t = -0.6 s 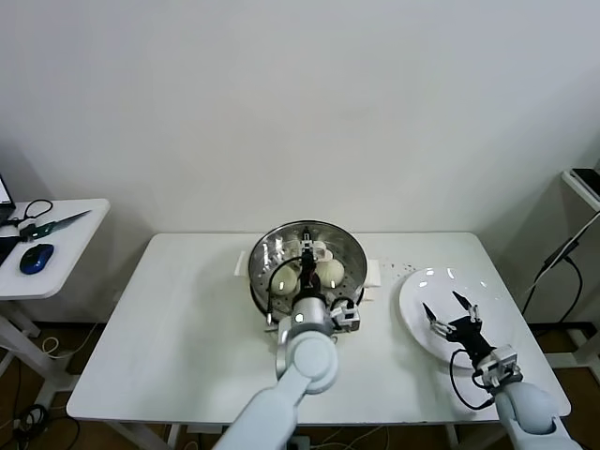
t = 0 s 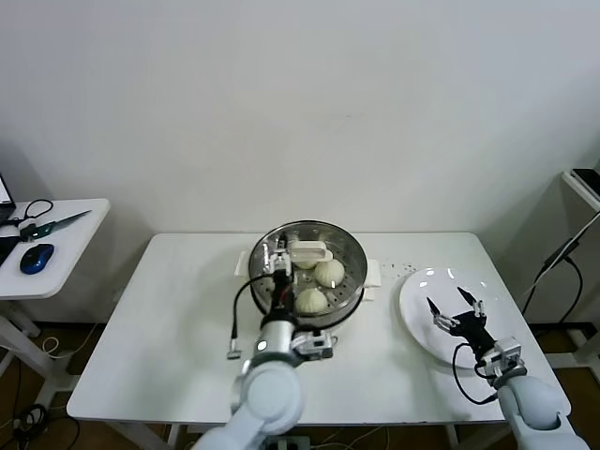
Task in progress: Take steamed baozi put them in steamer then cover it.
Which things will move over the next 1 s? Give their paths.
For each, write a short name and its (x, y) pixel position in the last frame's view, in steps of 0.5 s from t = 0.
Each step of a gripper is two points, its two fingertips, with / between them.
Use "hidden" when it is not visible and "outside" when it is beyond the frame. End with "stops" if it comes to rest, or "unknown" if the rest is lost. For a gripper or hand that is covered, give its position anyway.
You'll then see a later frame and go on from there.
robot's left gripper: (286, 232)/(293, 260) (197, 241)/(227, 264) (127, 283)/(174, 290)

